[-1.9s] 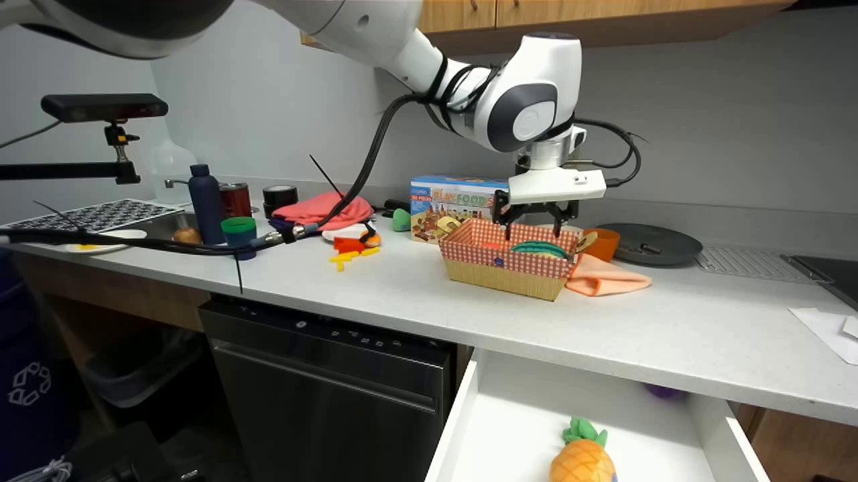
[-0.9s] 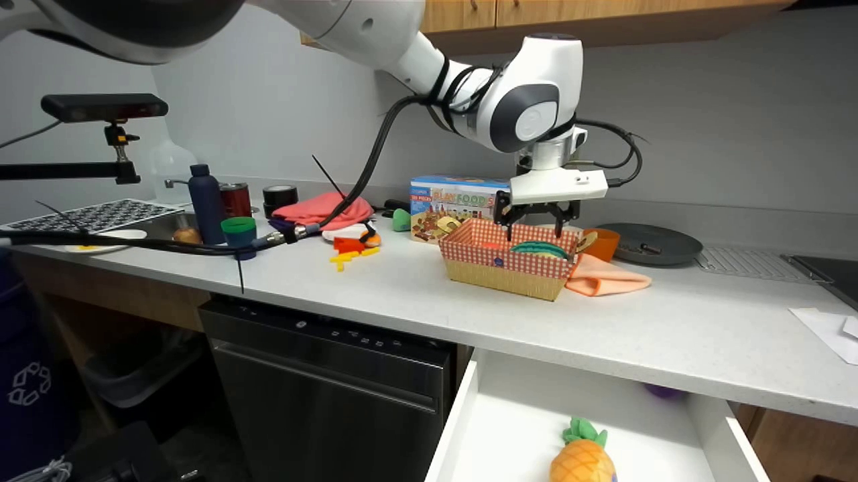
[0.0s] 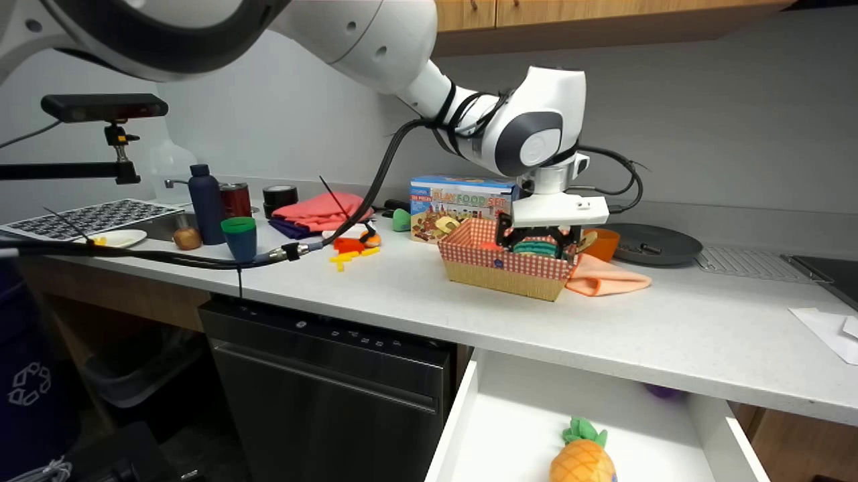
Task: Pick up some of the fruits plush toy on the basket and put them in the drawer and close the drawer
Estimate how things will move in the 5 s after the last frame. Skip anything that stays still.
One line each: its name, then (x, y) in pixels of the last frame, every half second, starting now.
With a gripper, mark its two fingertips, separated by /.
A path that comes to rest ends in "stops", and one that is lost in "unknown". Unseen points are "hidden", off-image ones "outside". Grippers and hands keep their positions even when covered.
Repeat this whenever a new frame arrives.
basket with red checkered lining: (511, 258) (511, 258) (511, 258) (511, 258) (511, 258) (511, 258) (513, 257) (517, 257) (524, 256) stops
gripper: (557, 259)/(513, 261) (550, 263)/(530, 265) (544, 246)/(544, 247) (548, 247)/(533, 250) (550, 248)/(528, 253) (552, 248)/(526, 254) (561, 262)/(518, 267) (551, 263)/(530, 264) (546, 264)/(544, 264) (559, 253)/(557, 254) (555, 259)/(553, 259)

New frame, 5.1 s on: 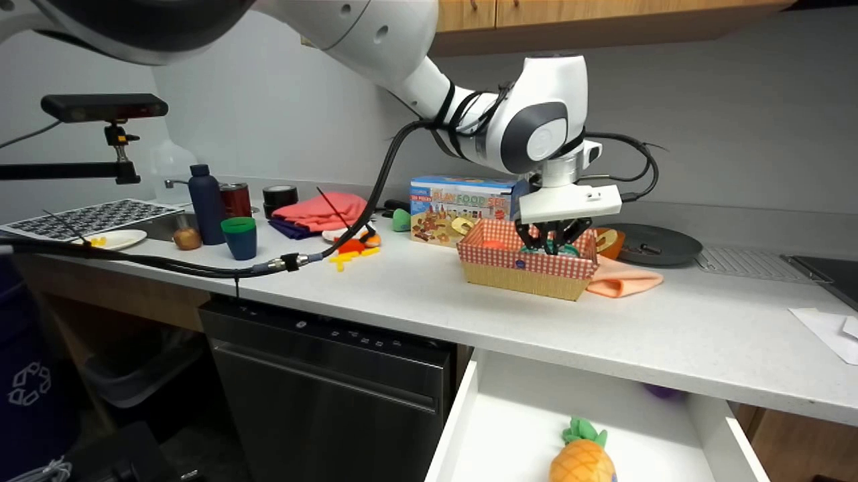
yellow banana plush toy: hidden (543, 270) (543, 277) (543, 283) (543, 288) (543, 290) (543, 292) (543, 295) (544, 297) (553, 293) (558, 282)
basket with red checkered lining: (528, 260) (527, 261) (530, 269) (534, 278) (536, 284) stops
watermelon slice plush toy: (552, 257) (557, 260) (564, 268) (570, 276) (574, 283) (572, 284) stops
gripper: (554, 259)/(551, 260) (547, 270)/(544, 270) (541, 298)/(538, 298) (549, 302)/(546, 303) (555, 281)/(548, 282) (561, 284)/(540, 287) (578, 280)/(528, 287) (570, 296)/(522, 300) (555, 299)/(537, 300) (560, 284)/(559, 285) (578, 271)/(577, 271)

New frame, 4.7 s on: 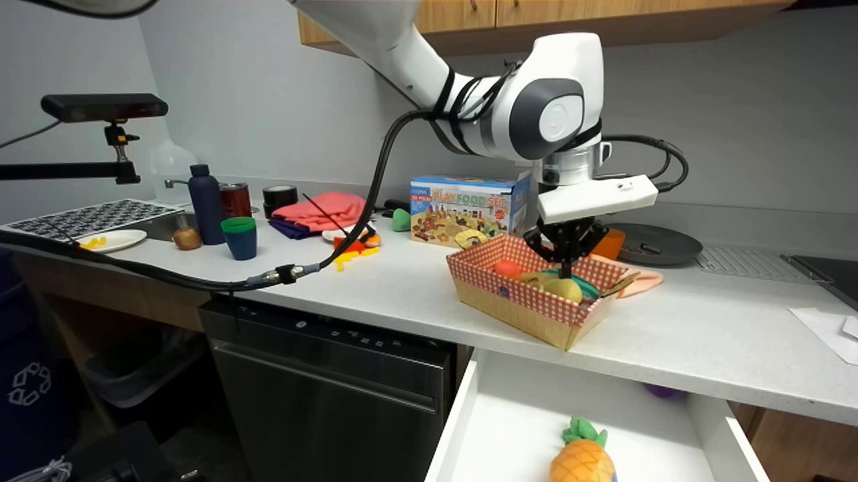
yellow banana plush toy: (556, 291) (559, 277) (562, 264) (569, 304) (562, 376) (532, 481) hidden hidden hidden hidden hidden
gripper: (567, 278)/(566, 278) (576, 272)/(575, 272) (564, 245)/(564, 245) (588, 219)/(587, 219) (565, 328)/(564, 329) (573, 382)/(531, 385) (583, 371)/(516, 376) (598, 376)/(519, 381) (631, 475)/(531, 458) outside outside

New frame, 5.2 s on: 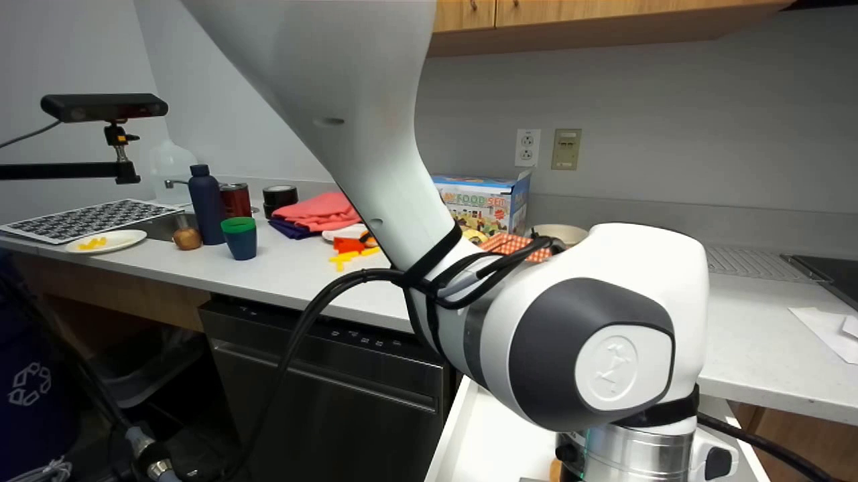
white drawer with wooden front: (594, 439) (594, 435) (597, 426) (598, 422) (600, 418) (602, 415) (603, 413) (603, 412) stops
pineapple plush toy: (583, 461) (581, 439) hidden hidden hidden (579, 379) hidden hidden hidden hidden hidden
gripper: outside outside outside/(558, 475) (631, 418)/(563, 405) (632, 387)/(567, 375) (636, 406)/(567, 392) (627, 430)/(559, 413) (627, 421)/(562, 406) (621, 400)/(560, 387) (616, 400)/(554, 387) (591, 384)/(526, 375)

